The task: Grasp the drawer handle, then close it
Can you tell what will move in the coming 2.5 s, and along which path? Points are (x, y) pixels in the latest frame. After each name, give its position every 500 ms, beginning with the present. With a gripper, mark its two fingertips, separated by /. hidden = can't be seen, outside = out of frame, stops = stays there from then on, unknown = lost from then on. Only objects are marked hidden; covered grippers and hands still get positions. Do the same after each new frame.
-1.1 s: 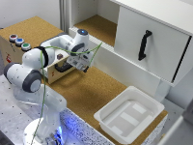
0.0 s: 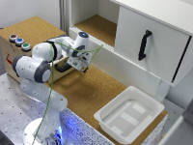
wooden drawer with black handle: (53, 62) (49, 58) (44, 54) (40, 51) stops
gripper: (78, 65)/(78, 65) (72, 61)/(72, 61) (67, 56)/(67, 56) (61, 53)/(61, 53) (61, 54)/(61, 54) (65, 54)/(63, 53)

